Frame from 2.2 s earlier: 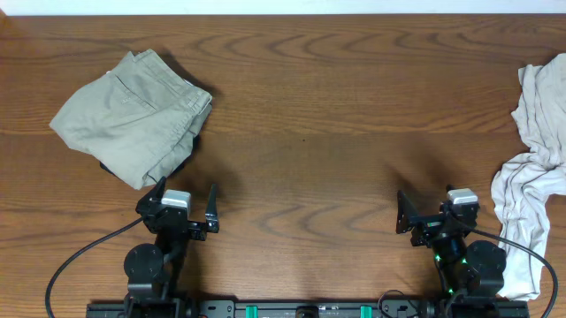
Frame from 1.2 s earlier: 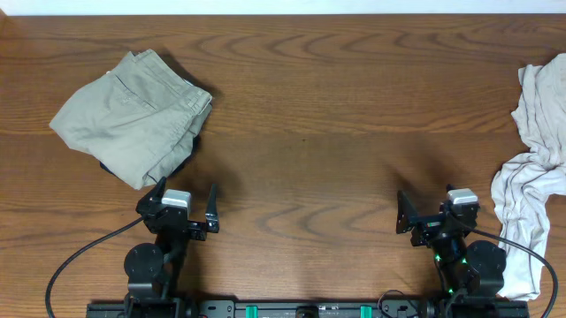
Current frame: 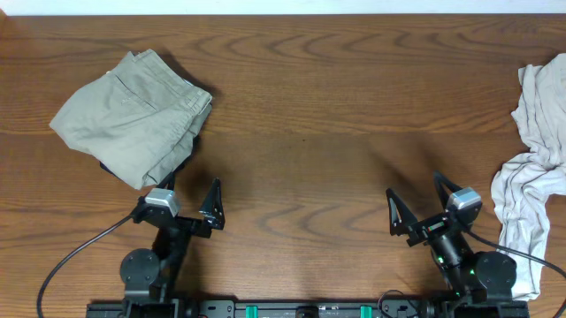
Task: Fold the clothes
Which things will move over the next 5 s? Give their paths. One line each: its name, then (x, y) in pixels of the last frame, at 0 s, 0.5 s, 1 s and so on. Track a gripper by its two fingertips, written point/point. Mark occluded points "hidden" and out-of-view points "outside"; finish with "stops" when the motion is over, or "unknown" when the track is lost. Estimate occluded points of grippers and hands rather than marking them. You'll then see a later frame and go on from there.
white t-shirt: (539, 168) (539, 168) (539, 168) (539, 168) (539, 168) (524, 165) (452, 140) (394, 125) (364, 128) (399, 136) (402, 141)
robot's left gripper: (174, 174)/(217, 180) (162, 135)/(209, 136) (172, 124)/(217, 117) (175, 126)/(219, 120) (175, 126)/(219, 120) (175, 126)/(219, 119) (174, 118)/(219, 113) (175, 119)/(219, 113) (207, 127)/(250, 130) (235, 136)/(276, 142) (268, 127)/(304, 139)
robot's right gripper: (389, 189)/(430, 173) (405, 166)/(450, 169) (415, 147)/(456, 164) (537, 177)/(559, 213) (541, 189)/(549, 206) (543, 145)/(543, 145) (450, 47)/(450, 47) (383, 39)/(383, 39) (462, 46)/(462, 46) (521, 90)/(526, 98) (439, 112)/(457, 121)

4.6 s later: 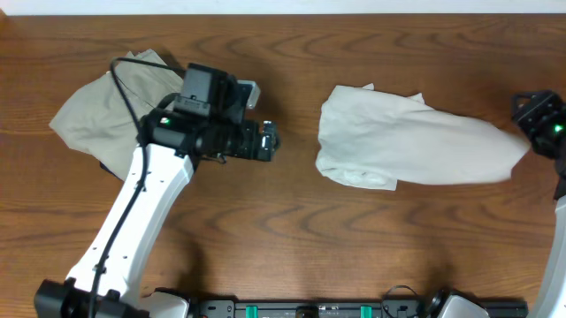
white t-shirt: (402, 141) (402, 141) (402, 141) (402, 141) (341, 146) (306, 149) (299, 132) (297, 116) (295, 105) (325, 98) (367, 122)
robot's left gripper: (240, 135)/(280, 141) (279, 136)/(312, 149) (312, 165)/(330, 173) (320, 166)/(321, 167) (305, 74)/(306, 74) (305, 59)/(306, 60) (296, 26)/(297, 27) (286, 19)/(287, 20) (289, 7)/(291, 7) outside (246, 20)/(248, 21)
robot's right gripper: (512, 94)/(521, 104) (434, 117)/(452, 126) (436, 125)/(455, 135) (436, 127)/(455, 137) (422, 131)/(438, 135) (343, 153)/(364, 143) (300, 156)/(324, 144) (277, 154)/(309, 148) (292, 139)/(295, 139) (402, 103)/(402, 103) (515, 96)/(515, 96)

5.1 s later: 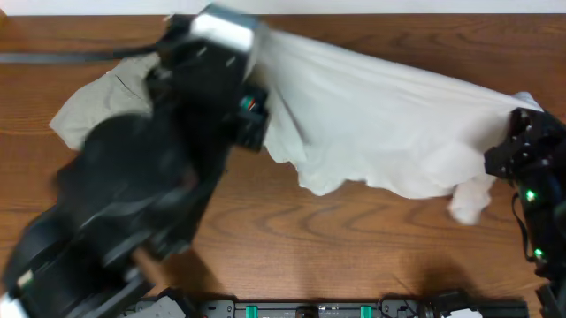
white t-shirt: (376, 128) (354, 150) (451, 172) (438, 150) (416, 110) (433, 93) (451, 106) (451, 102) (455, 105) (420, 111) (399, 141)
robot's left gripper: (237, 33)/(240, 34) (205, 58)/(208, 59) (229, 4)/(230, 4) (279, 42)/(293, 48) (316, 79)/(330, 88) (349, 110)/(365, 125) (366, 127)/(385, 145) (387, 136)/(406, 155) (395, 135)/(411, 151) (375, 129)/(376, 130) (219, 77)/(221, 78)
robot's right gripper: (523, 98)/(523, 98) (528, 117)/(528, 117) (455, 56)/(455, 56) (439, 57)/(439, 57) (499, 18)/(499, 18) outside outside outside outside (545, 15)/(545, 15) (538, 86)/(538, 86)

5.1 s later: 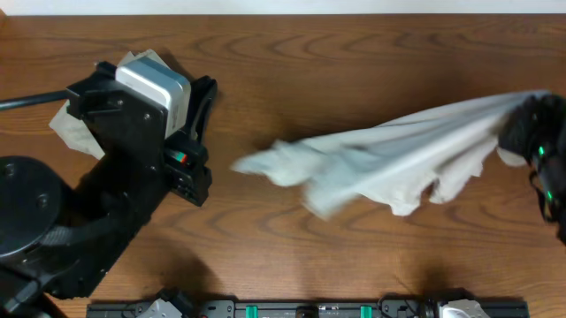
white t-shirt: (402, 155) (495, 185) (424, 115) (437, 112) (445, 108) (448, 130) (446, 142) (432, 101) (418, 75) (398, 60) (394, 57)
robot's left gripper: (213, 81)/(215, 82) (248, 90)/(265, 100) (265, 110)/(288, 127) (366, 144)/(380, 163) (368, 138)/(383, 153) (347, 119)/(370, 139) (322, 99)/(349, 118) (337, 105)/(363, 125) (378, 115)/(400, 133) (388, 112)/(411, 129) (380, 107)/(385, 111)
robot's right gripper: (541, 98)/(541, 98) (538, 96)/(538, 96) (500, 26)/(500, 26) (487, 9)/(487, 9) (502, 6)/(502, 6) (532, 58)/(532, 58) (468, 64)/(468, 64) (475, 22)/(475, 22) (452, 1)/(452, 1) outside outside

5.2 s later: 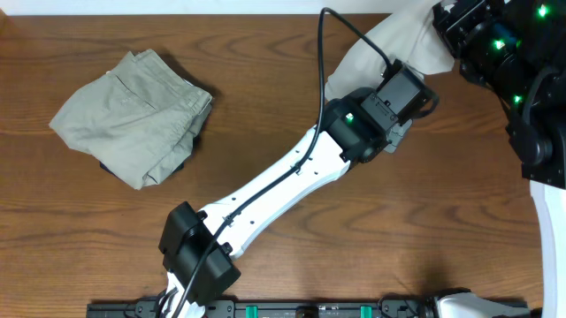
white t-shirt: (394, 57) (385, 55) (392, 64) (401, 97) (378, 133) (360, 155) (321, 164) (279, 160) stops
robot's left gripper: (371, 106)/(396, 119) (366, 95)/(399, 101) (346, 88)/(347, 88) (296, 78)/(298, 78) (241, 94)/(242, 94) (203, 114)/(205, 115) (226, 31)/(228, 31) (217, 11)/(263, 29) (155, 21)/(220, 35) (140, 46)/(208, 56) (140, 49)/(207, 59)
robot's right gripper: outside outside outside (491, 50)/(491, 50) (486, 105)/(486, 105) (512, 155)/(512, 155) (465, 86)/(467, 87) (434, 68)/(457, 75) (368, 129)/(390, 130) (320, 169)/(335, 169) (318, 168)/(334, 169)

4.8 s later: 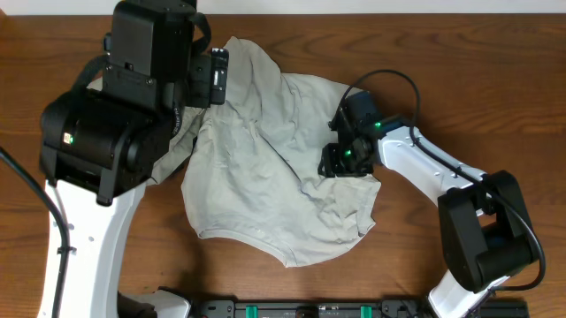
white t-shirt: (279, 163) (279, 163) (279, 163) (279, 163) (279, 163) (279, 163) (279, 163) (281, 163) (289, 165) (309, 173) (348, 174)
robot's left gripper: (140, 47)/(208, 57) (140, 49)/(207, 59) (140, 49)/(207, 59) (140, 49)/(207, 59) (140, 49)/(207, 59) (140, 50)/(207, 60) (140, 52)/(207, 62) (140, 52)/(208, 62) (145, 51)/(211, 62) (156, 55)/(221, 67) (174, 61)/(236, 76)
robot's right gripper: (318, 170)/(335, 170) (323, 167)/(333, 168) (318, 166)/(329, 166) (325, 165)/(325, 165) (357, 112)/(357, 112) (321, 167)/(335, 168) (327, 166)/(327, 166) (374, 111)/(374, 111) (417, 87)/(417, 87) (506, 82)/(506, 82) outside

